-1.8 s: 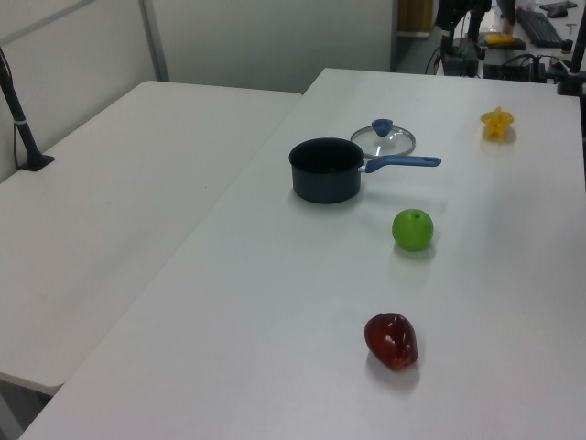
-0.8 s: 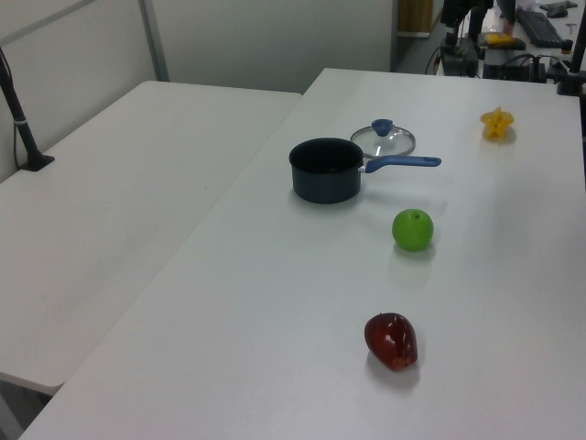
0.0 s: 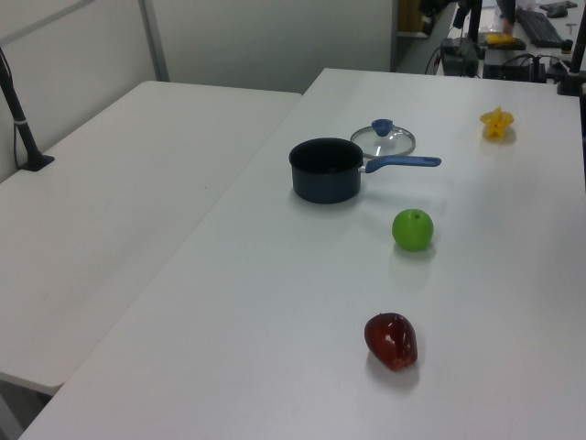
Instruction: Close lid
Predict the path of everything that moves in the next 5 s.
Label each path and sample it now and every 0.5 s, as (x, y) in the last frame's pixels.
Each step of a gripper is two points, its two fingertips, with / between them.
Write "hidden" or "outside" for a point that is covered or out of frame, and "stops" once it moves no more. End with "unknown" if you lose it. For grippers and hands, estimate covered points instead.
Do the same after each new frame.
glass lid with blue knob: (383, 140) (383, 140) (383, 140) (383, 140) (383, 140) (383, 140) (383, 140) (382, 139) (381, 132) (383, 116) (378, 113)
gripper: (455, 28)/(426, 34) (433, 45)/(401, 46) (422, 74)/(390, 74) (415, 93)/(383, 94) (404, 116)/(372, 118) (399, 120)/(367, 123) (398, 127)/(369, 130) (392, 126)/(371, 128) (391, 119)/(370, 121) (393, 100)/(372, 101) (394, 89)/(372, 91)

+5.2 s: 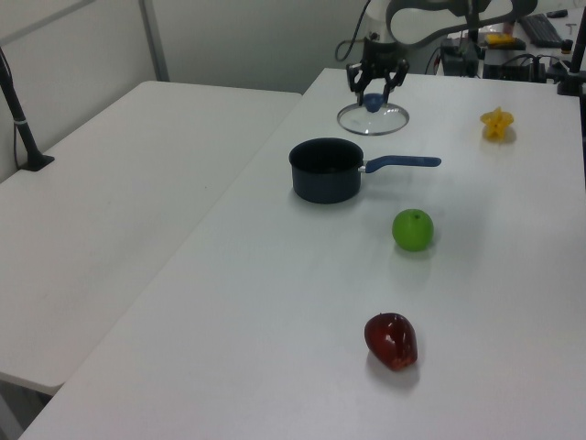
glass lid with blue knob: (373, 116) (355, 128) (345, 137) (335, 146) (330, 148) (327, 148) (320, 153) stops
gripper: (383, 102)/(361, 104) (364, 106)/(341, 107) (354, 127)/(331, 128) (349, 130)/(326, 130) (343, 133)/(319, 133) (339, 133)/(316, 133) (332, 138)/(308, 139) (331, 139)/(308, 140) (333, 139)/(310, 142) (341, 139)/(310, 143) (350, 110)/(314, 114)

